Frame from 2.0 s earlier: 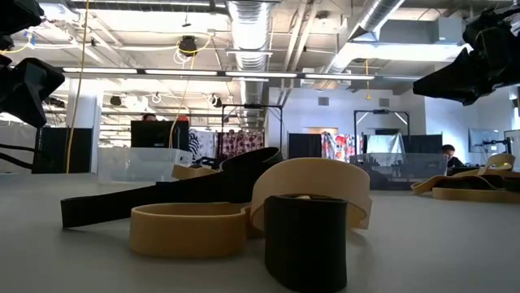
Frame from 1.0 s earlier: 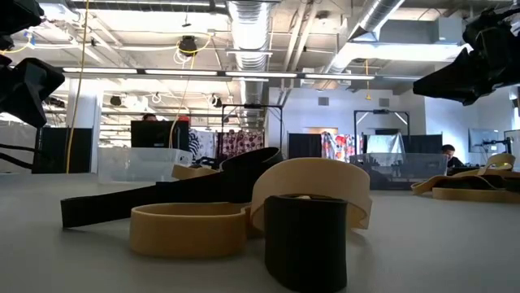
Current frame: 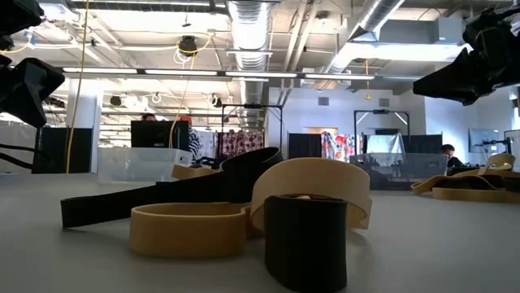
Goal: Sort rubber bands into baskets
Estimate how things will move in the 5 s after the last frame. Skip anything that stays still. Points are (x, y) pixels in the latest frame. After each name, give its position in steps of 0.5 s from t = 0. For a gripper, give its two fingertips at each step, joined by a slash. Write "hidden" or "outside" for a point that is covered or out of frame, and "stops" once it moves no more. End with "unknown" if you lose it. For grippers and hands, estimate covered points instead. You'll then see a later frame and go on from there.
tan rubber band: (461, 176) (461, 176) (461, 176) (461, 176) (461, 176) (461, 176) (460, 176) (459, 176) (427, 148) (396, 119) (364, 91)
tan rubber band: (473, 178) (473, 178) (473, 178) (473, 178) (473, 178) (473, 178) (472, 178) (471, 178) (464, 180) (457, 181) (450, 183)
black rubber band: (464, 181) (464, 181) (464, 181) (464, 181) (464, 181) (464, 181) (463, 181) (461, 181) (430, 176) (398, 171) (366, 166)
robot's right gripper: (414, 84)/(414, 90) (414, 84)/(414, 89) (414, 84)/(414, 90) outside/(409, 11) (386, 86)/(386, 87) (423, 170)/(423, 166) (431, 197)/(431, 193) (413, 178)/(415, 176) (425, 202)/(425, 200) (384, 144)/(384, 144) (361, 62)/(361, 62)

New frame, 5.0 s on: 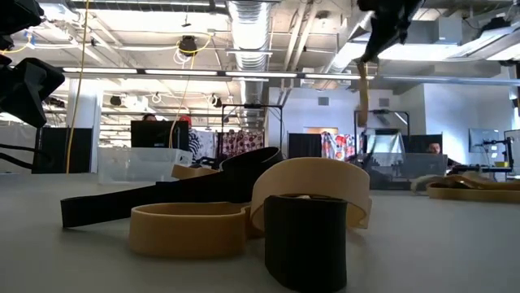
tan rubber band: (364, 91) (367, 92) (374, 125) (383, 152) (384, 169) (386, 178) stops
tan rubber band: (450, 183) (447, 184) (447, 184) (447, 184) (447, 184) (447, 184) (447, 184) (447, 184) (444, 183) (428, 170) (405, 130)
tan rubber band: (484, 181) (481, 181) (481, 181) (481, 181) (481, 181) (481, 181) (481, 181) (481, 181) (480, 181) (468, 178) (432, 164)
black rubber band: (366, 166) (370, 184) stops
robot's right gripper: (361, 62)/(361, 62) (357, 71)/(357, 71) (373, 105)/(374, 104) (379, 138)/(380, 138) (382, 151)/(387, 151) (403, 116)/(409, 116) (460, 158)/(461, 159) (430, 162)/(432, 160) (432, 194)/(432, 190) (397, 168)/(397, 168) (381, 94)/(381, 95)

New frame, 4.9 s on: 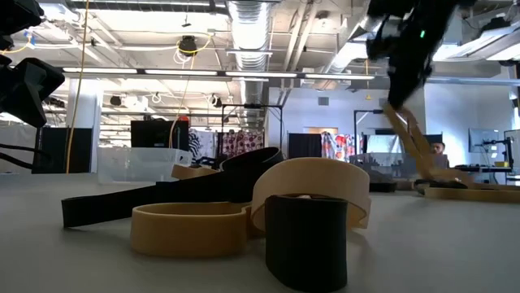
tan rubber band: (409, 141) (388, 86) (381, 58) (390, 75) (397, 76) (390, 68) (377, 103) (385, 142) (385, 156) (389, 177) (389, 177)
tan rubber band: (443, 173) (387, 129) (377, 102) (391, 133) (397, 170) (389, 188) (383, 191) stops
robot's right gripper: (384, 111)/(385, 112) (371, 53)/(371, 54) (362, 30)/(362, 30) (368, 56)/(367, 56) (368, 64)/(368, 64) (363, 58)/(363, 58) (370, 98)/(370, 98) (376, 135)/(377, 135) (382, 145)/(386, 144) (373, 121)/(379, 124) (368, 137)/(365, 141)

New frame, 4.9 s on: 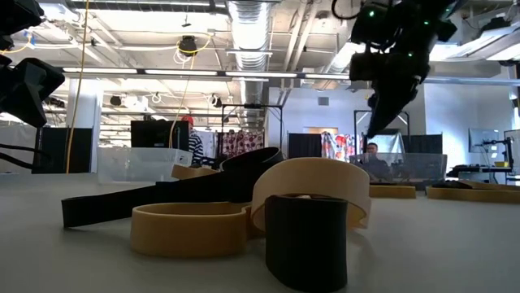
tan rubber band: (383, 191) (383, 191) (383, 191) (380, 179) (374, 148) (392, 134) (411, 152) (411, 173) (408, 179) stops
robot's right gripper: (369, 133)/(366, 138) (373, 160)/(371, 161) (387, 187)/(387, 186) (390, 199)/(390, 199) (364, 136)/(364, 136) (381, 107)/(381, 107) (409, 137)/(411, 136) (405, 144)/(413, 139) (418, 123)/(423, 123) (435, 118)/(435, 119) (494, 167)/(489, 161)

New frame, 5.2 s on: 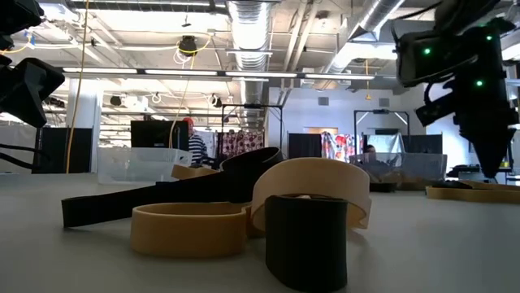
tan rubber band: (474, 193) (474, 193) (476, 194) (466, 171) (414, 129) (402, 120) (402, 139) (398, 160) (396, 171) (398, 175) (398, 175)
robot's right gripper: (497, 177)/(495, 171) (475, 191)/(480, 186) (465, 195)/(466, 194) (431, 147)/(431, 147) (391, 104)/(391, 104) (389, 102)/(389, 101) (396, 119)/(397, 119) (387, 153)/(388, 153) (387, 157)/(388, 157) (378, 147)/(385, 145) (370, 128)/(375, 127)

